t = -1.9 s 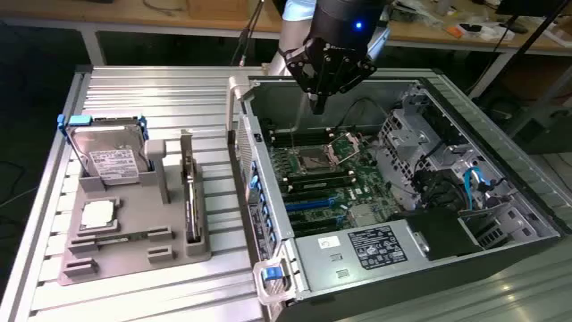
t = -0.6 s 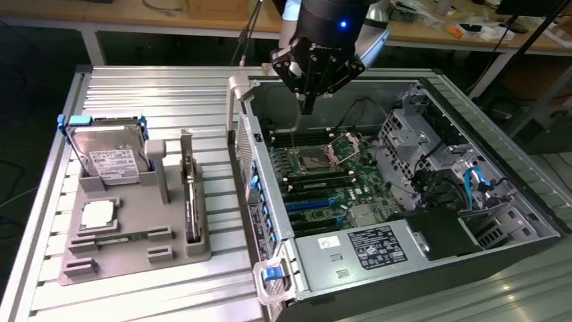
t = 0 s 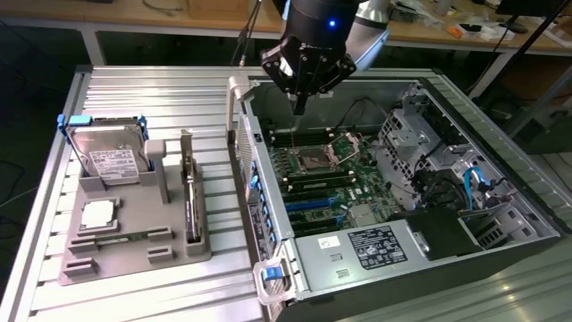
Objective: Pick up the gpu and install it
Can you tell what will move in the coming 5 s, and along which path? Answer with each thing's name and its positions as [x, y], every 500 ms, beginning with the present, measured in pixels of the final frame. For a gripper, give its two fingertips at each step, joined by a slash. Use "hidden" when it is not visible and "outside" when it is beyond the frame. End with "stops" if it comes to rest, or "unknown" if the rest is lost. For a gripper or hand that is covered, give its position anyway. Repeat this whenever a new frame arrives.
gripper: [298, 110]/[298, 110] [292, 111]/[291, 111] [283, 111]/[283, 111] [272, 112]/[272, 112] [265, 112]/[265, 112] [258, 112]/[257, 112] [250, 113]/[250, 113] [242, 113]/[241, 113] [228, 114]/[228, 114] [218, 114]/[217, 114] [208, 115]/[208, 115]

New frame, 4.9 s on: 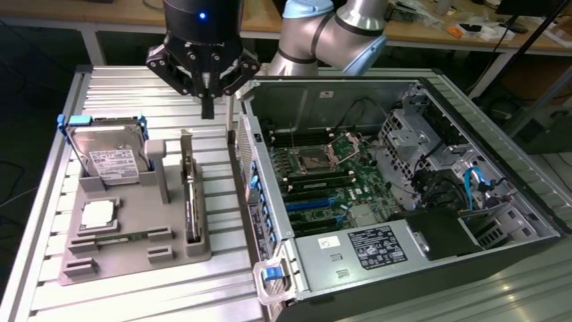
gripper: [210, 114]/[210, 114] [201, 115]/[201, 115] [192, 115]/[192, 115] [184, 116]/[184, 116] [181, 116]/[181, 116] [181, 116]/[181, 116] [181, 116]/[181, 116] [186, 116]/[177, 116] [195, 116]/[167, 116] [198, 116]/[161, 117] [198, 122]/[159, 123]

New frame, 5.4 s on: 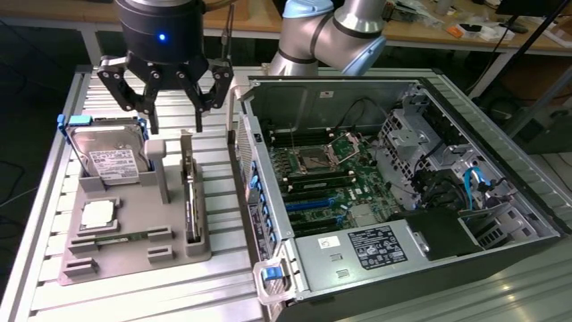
gripper: [198, 129]/[159, 131] [199, 138]/[160, 141] [199, 147]/[160, 150] [200, 155]/[162, 158] [201, 162]/[163, 165] [201, 167]/[164, 171] [201, 173]/[165, 177] [202, 177]/[166, 181] [202, 182]/[167, 186] [203, 186]/[167, 190] [207, 189]/[172, 193]

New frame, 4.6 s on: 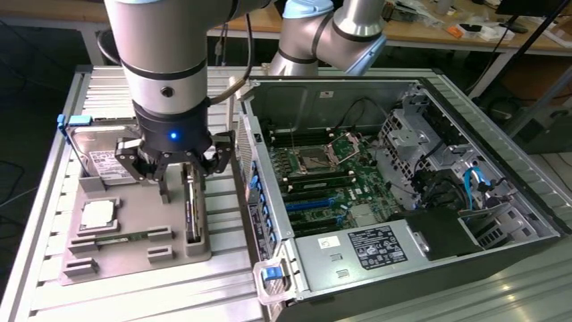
gripper: [203, 187]/[168, 190] [209, 189]/[175, 193] [211, 192]/[178, 196] [210, 195]/[177, 199] [208, 197]/[176, 201] [204, 198]/[172, 202] [206, 198]/[174, 202] [206, 198]/[174, 202] [206, 198]/[174, 202] [201, 199]/[180, 202] [196, 200]/[184, 201]

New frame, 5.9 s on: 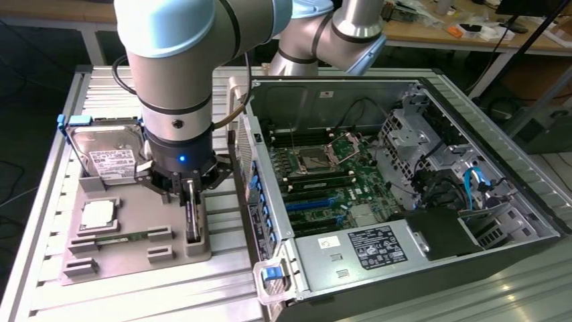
graphics card: [190, 199] [190, 197] [190, 195] [189, 193] [189, 190] [188, 186] [187, 183] [186, 177] [184, 169] [183, 160] [181, 150]
gripper: [196, 199]/[185, 201] [195, 197]/[184, 198] [195, 195]/[184, 197] [195, 194]/[184, 195] [195, 192]/[183, 193] [195, 189]/[183, 190] [194, 183]/[182, 184] [193, 174]/[181, 175] [192, 164]/[179, 165] [191, 154]/[177, 155] [189, 141]/[175, 142]

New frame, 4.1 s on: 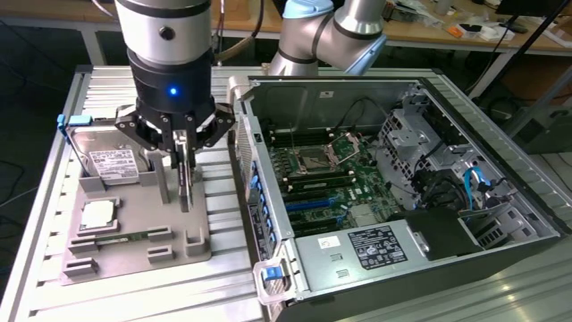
graphics card: [184, 167] [183, 158] [181, 148] [180, 135] [185, 127] [192, 121] [204, 116] [218, 113] [233, 111] [251, 110] [263, 110]
gripper: [192, 162]/[179, 164] [190, 152]/[177, 153] [189, 139]/[175, 140] [188, 124]/[173, 125] [187, 111]/[172, 112] [201, 110]/[186, 111] [215, 109]/[200, 109] [221, 101]/[207, 101] [240, 100]/[226, 100] [257, 100]/[244, 100] [270, 99]/[257, 99]

